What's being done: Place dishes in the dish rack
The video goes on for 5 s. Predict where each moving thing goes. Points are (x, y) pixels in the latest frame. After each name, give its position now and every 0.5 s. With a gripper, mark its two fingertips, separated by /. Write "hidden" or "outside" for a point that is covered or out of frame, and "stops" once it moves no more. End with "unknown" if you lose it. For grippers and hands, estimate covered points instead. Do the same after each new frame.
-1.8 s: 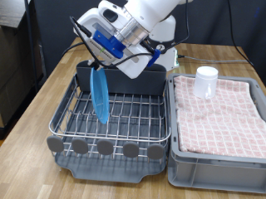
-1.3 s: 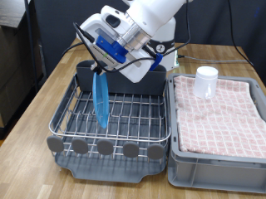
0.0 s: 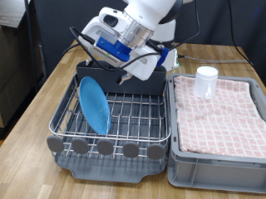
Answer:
gripper: (92, 68)/(114, 81) (92, 55)/(121, 67) (93, 46)/(123, 58) (116, 44)/(148, 51) (148, 40)/(181, 43) (157, 38)/(189, 43) (168, 33)/(201, 37) (189, 27)/(222, 31) (203, 25)/(235, 29) (209, 40)/(238, 41) (214, 47)/(241, 47)

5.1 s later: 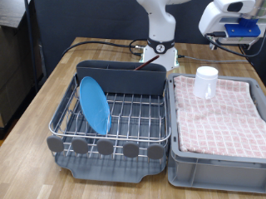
gripper: (214, 48)/(241, 48) (216, 61)/(244, 60) (213, 67)/(240, 68) (205, 71)/(233, 72) (201, 74)/(229, 75) (199, 80)/(226, 81) (198, 86)/(225, 87) (197, 91)/(223, 92) (204, 92)/(216, 93) (209, 92)/(211, 92) (211, 89)/(213, 90)

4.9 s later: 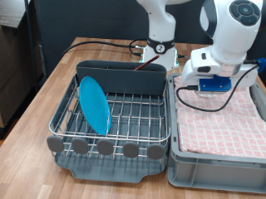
white mug: (207, 82) (211, 74) (212, 67) (209, 69) (197, 77) (183, 81) (180, 87) (175, 100) (168, 112) (162, 125) (160, 138)
gripper: (210, 91)/(213, 91) (215, 82)/(217, 82) (215, 74)/(218, 74) (213, 73)/(216, 73) (200, 80)/(203, 80) (184, 82)/(188, 83) (184, 87)/(187, 88) (179, 102)/(182, 103) (171, 115)/(174, 115) (164, 129)/(167, 130) (161, 145)/(164, 145)

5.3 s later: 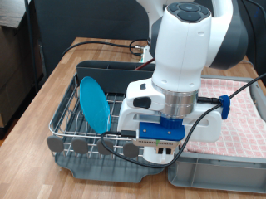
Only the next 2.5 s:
white mug: (159, 146) (158, 151) (156, 157) (155, 162) stops
gripper: (162, 152)/(165, 152) (162, 155)/(165, 155) (158, 155)/(172, 156) (156, 150)/(188, 151) (158, 144)/(196, 144) (158, 131)/(198, 132)

